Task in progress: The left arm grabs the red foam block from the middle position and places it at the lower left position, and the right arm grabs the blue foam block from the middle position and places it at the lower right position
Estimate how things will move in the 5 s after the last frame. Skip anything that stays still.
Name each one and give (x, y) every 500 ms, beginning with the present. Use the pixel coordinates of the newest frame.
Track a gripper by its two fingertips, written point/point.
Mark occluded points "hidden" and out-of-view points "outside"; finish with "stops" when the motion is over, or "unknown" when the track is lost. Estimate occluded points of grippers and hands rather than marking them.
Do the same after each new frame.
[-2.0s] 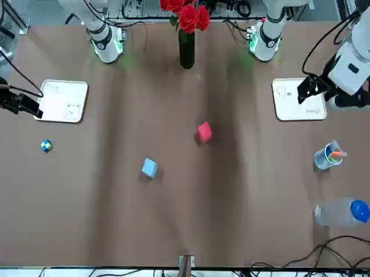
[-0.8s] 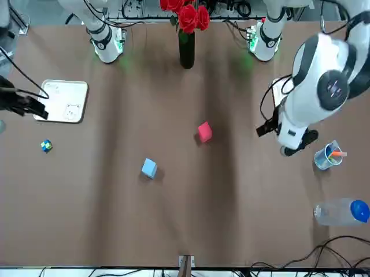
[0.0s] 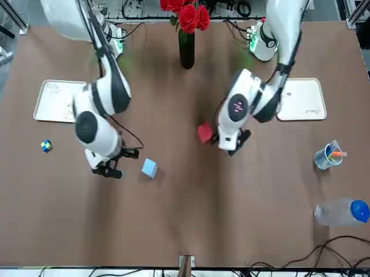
red foam block: (205, 132) (205, 132) (205, 132) (205, 132) (218, 135) hidden hidden (317, 111) (316, 108) (313, 104) (313, 104)
blue foam block: (149, 168) (149, 168) (149, 168) (149, 168) (150, 169) (149, 169) (130, 166) (99, 162) (66, 150) (40, 135) (39, 122)
left gripper: (137, 159)/(139, 152) (142, 175)/(142, 168) (148, 177)/(150, 169) (154, 178)/(158, 170) (155, 177)/(159, 170) (154, 176)/(157, 169) (134, 174)/(138, 168) (102, 172)/(106, 165) (70, 159)/(73, 152) (44, 141)/(45, 134) (45, 127)/(45, 121)
right gripper: (210, 144)/(209, 139) (197, 136)/(195, 128) (198, 136)/(197, 129) (199, 137)/(198, 129) (210, 140)/(208, 133) (235, 145)/(233, 138) (267, 139)/(265, 133) (303, 127)/(299, 121) (315, 118)/(312, 113) (312, 114)/(309, 108) (314, 114)/(311, 108)

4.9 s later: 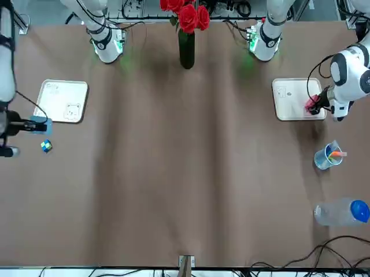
blue foam block: (40, 125) (35, 111) (35, 104) (35, 104) (40, 107) (42, 105) (46, 105) stops
left gripper: (46, 130)/(46, 124) (41, 115)/(42, 109) (39, 107)/(39, 101) (40, 105)/(37, 98) (45, 107)/(43, 99) (47, 105)/(45, 96) (51, 101)/(48, 93) (45, 100)/(42, 93) (45, 116)/(43, 109) (45, 131)/(44, 125) (46, 138)/(46, 131)
right gripper: (312, 114)/(309, 108) (321, 114)/(318, 109) (334, 122)/(330, 117) (329, 123)/(326, 118) (305, 118)/(303, 110) (301, 111)/(299, 104) (302, 111)/(301, 104) (305, 112)/(304, 104) stops

